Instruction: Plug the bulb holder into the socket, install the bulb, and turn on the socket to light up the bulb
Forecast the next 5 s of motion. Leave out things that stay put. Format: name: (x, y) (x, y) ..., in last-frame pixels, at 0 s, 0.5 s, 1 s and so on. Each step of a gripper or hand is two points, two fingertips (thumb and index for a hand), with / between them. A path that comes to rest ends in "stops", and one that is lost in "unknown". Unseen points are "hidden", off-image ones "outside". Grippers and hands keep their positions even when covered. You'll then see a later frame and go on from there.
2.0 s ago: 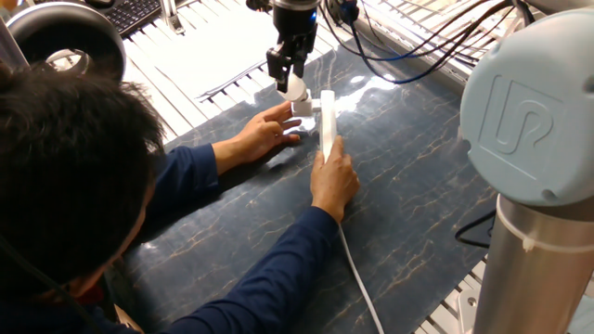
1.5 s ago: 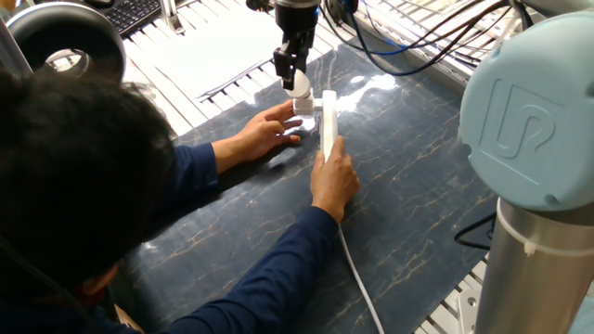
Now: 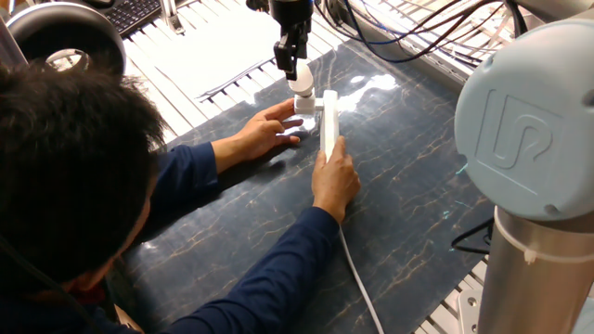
white light bulb: (302, 81) (301, 80) (301, 79) (301, 79) (302, 79) (302, 79) (303, 78) (303, 78) (303, 77) (295, 76) (288, 75)
gripper: (293, 77)/(302, 58) (289, 76)/(297, 56) (281, 80)/(290, 60) (283, 77)/(288, 57) (284, 79)/(290, 59) (289, 81)/(296, 62) (295, 80)/(301, 64) (299, 73)/(299, 73) (298, 72)/(298, 72) (286, 71)/(286, 71) (283, 69)/(283, 69)

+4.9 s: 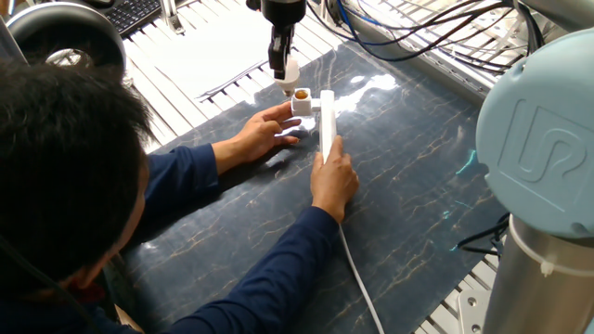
white light bulb: (288, 75) (289, 72) (291, 76) (295, 78) (298, 79) stops
gripper: (283, 70)/(283, 69) (284, 66)/(284, 66) (287, 70)/(287, 69) (291, 72)/(291, 72) (293, 73)/(293, 72) (294, 75)/(294, 74) (295, 77)/(295, 77) (296, 78)/(296, 77) (295, 78)/(295, 78) (295, 82)/(295, 75) (293, 85)/(294, 72)

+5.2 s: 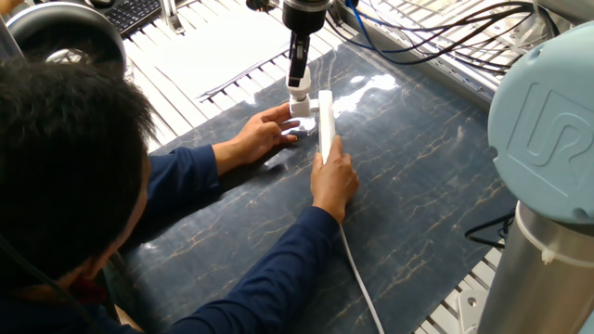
gripper: (293, 85)/(294, 71) (293, 81)/(293, 79) (294, 81)/(294, 81) (295, 81)/(295, 81) (294, 81)/(294, 81) (292, 83)/(293, 82) (289, 86)/(293, 82) (286, 88)/(294, 79) (284, 90)/(294, 79) stops

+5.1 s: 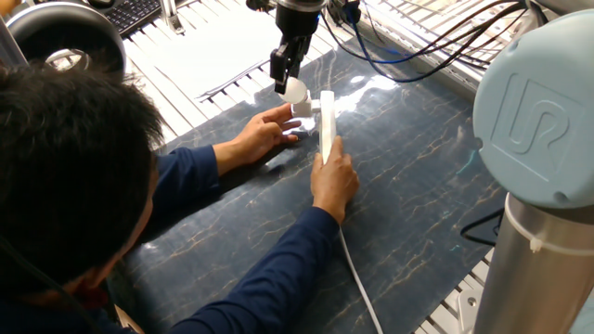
white light bulb: (295, 91) (295, 89) (296, 85) (297, 83) stops
hand on the left: (297, 138)/(301, 123) (297, 138)/(301, 123) (298, 138)/(301, 123) (298, 138)/(302, 123) (298, 138)/(302, 123) (297, 139)/(300, 122) (296, 138)/(298, 121) (296, 125)/(294, 109) (296, 112)/(291, 98) (296, 99)/(287, 86) (298, 98)/(286, 84)
gripper: (280, 91)/(292, 78) (282, 90)/(292, 76) (284, 87)/(294, 72) (287, 80)/(297, 62) (289, 75)/(298, 57) (288, 73)/(297, 55) (281, 74)/(292, 57) (276, 73)/(287, 56) (268, 75)/(280, 58) (264, 79)/(276, 62) (267, 77)/(277, 63)

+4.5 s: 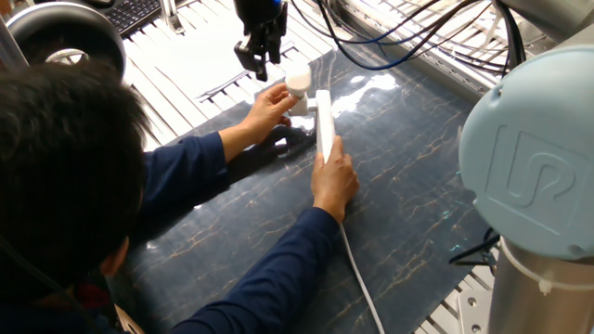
white light bulb: (298, 81) (297, 80) (296, 80) (295, 80) (296, 80) (296, 81) (294, 81) (289, 82) (284, 85) (288, 83) (289, 82)
hand on the left: (296, 99)/(287, 86) (298, 98)/(286, 84) (300, 96)/(285, 82) (302, 97)/(285, 81) (302, 99)/(284, 81) (302, 102)/(284, 81) (298, 106)/(283, 85) (288, 110)/(280, 92) (281, 116)/(278, 95) (284, 112)/(280, 95) (285, 111)/(281, 94)
gripper: (264, 79)/(276, 62) (267, 77)/(278, 63) (278, 73)/(286, 62) (269, 77)/(278, 67) (258, 79)/(269, 67) (262, 77)/(262, 76) (269, 73)/(269, 73) (266, 75)/(266, 75) (279, 67)/(279, 67) (281, 69)/(290, 59) (280, 72)/(292, 58)

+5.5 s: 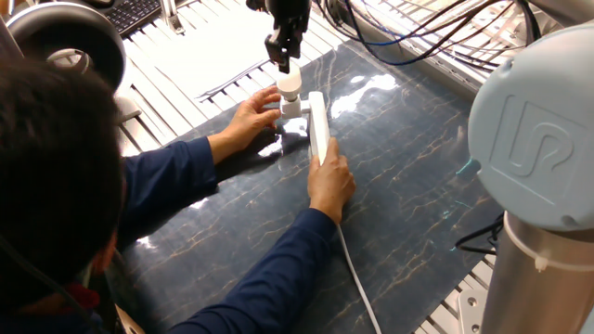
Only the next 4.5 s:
gripper: (286, 71)/(296, 56) (291, 70)/(296, 52) (289, 74)/(290, 55) (291, 76)/(289, 57) (291, 79)/(288, 60) (291, 82)/(288, 62) (290, 82)/(287, 64) (288, 82)/(287, 66) (288, 75)/(288, 75) (287, 78)/(287, 77)

